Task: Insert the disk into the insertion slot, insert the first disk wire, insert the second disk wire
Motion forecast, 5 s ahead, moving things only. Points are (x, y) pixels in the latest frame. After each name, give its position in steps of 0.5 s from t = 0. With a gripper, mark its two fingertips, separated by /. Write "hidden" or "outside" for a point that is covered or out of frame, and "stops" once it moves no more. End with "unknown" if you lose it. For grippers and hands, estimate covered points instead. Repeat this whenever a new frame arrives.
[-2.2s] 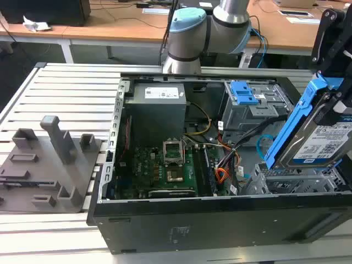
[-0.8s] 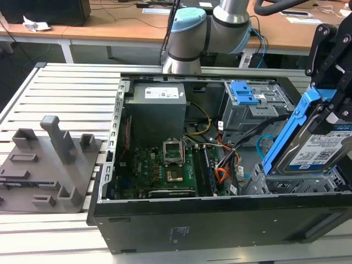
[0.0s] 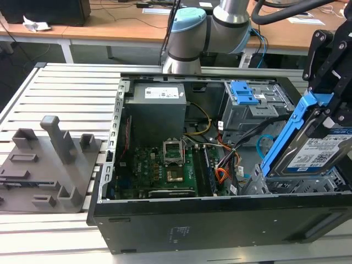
hard disk in blue caddy: (316, 137) (314, 134) (312, 127) (310, 121) (311, 118) (311, 119) (312, 123) (314, 129) (314, 134) (313, 136) (310, 141)
gripper: (304, 117)/(313, 132) (302, 116)/(311, 130) (297, 108)/(306, 122) (294, 102)/(302, 115) (297, 99)/(306, 112) (297, 101)/(305, 113) (298, 105)/(306, 118) (301, 112)/(309, 126) (300, 116)/(309, 130) (298, 119)/(306, 133) (295, 124)/(303, 138)

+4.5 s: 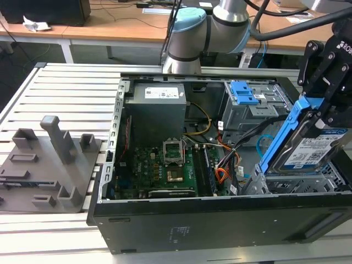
hard disk in blue caddy: (313, 136) (310, 141) (307, 145) (303, 149) (301, 153) (300, 154) (296, 159) (291, 167) (286, 175) (281, 184) (279, 187)
gripper: (298, 119)/(306, 133) (295, 124)/(303, 138) (292, 129)/(300, 142) (290, 132)/(297, 146) (288, 135)/(295, 148) (287, 136)/(294, 150) (287, 136)/(294, 150) (286, 135)/(295, 152) (290, 143)/(290, 144) stops

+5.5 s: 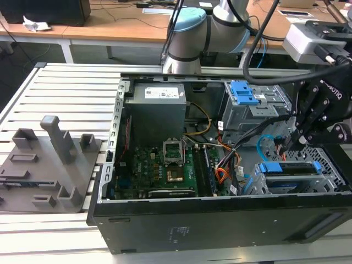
gripper: (292, 146)/(292, 146) (290, 149)/(290, 149) (288, 151)/(288, 152) (286, 154)/(286, 154) (286, 155)/(286, 155) (286, 155)/(286, 155) (286, 155)/(286, 155) (282, 147)/(290, 163) (286, 147)/(294, 162) (288, 143)/(296, 158) (287, 134)/(294, 147)

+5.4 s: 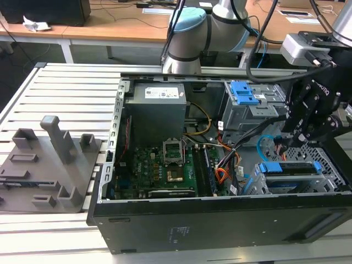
gripper: (286, 130)/(294, 144) (284, 131)/(291, 144) (284, 133)/(290, 146) (285, 137)/(288, 142) (287, 139)/(288, 141) (290, 139)/(292, 141) (291, 140)/(293, 143) (292, 141)/(293, 143) (292, 143)/(294, 145) (294, 146)/(295, 148) (294, 148)/(296, 151)

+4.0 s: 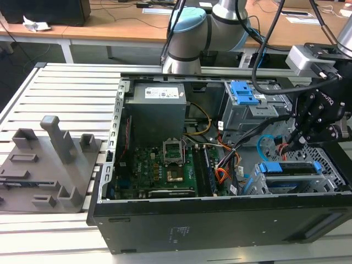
red and orange disk power wire: (284, 150) (285, 151) (286, 152) (288, 153) (289, 155) stops
gripper: (292, 143)/(294, 145) (294, 146)/(295, 148) (294, 148)/(296, 151) (297, 153)/(298, 156) (299, 156)/(300, 159) (299, 157)/(301, 160) (299, 158)/(301, 160) (300, 159)/(301, 161) (301, 159)/(302, 162) stops

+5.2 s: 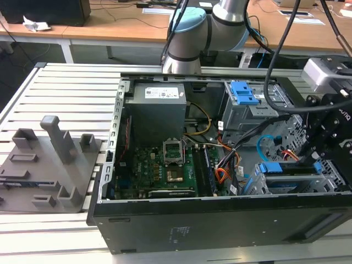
gripper: (302, 154)/(306, 161) (312, 146)/(312, 146) (312, 145)/(313, 145) (306, 145)/(306, 145) (299, 145)/(299, 146) (293, 145)/(293, 146) (292, 145)/(292, 146) (292, 145)/(292, 146) (292, 145)/(292, 146) (289, 139)/(295, 152) (288, 140)/(296, 152)

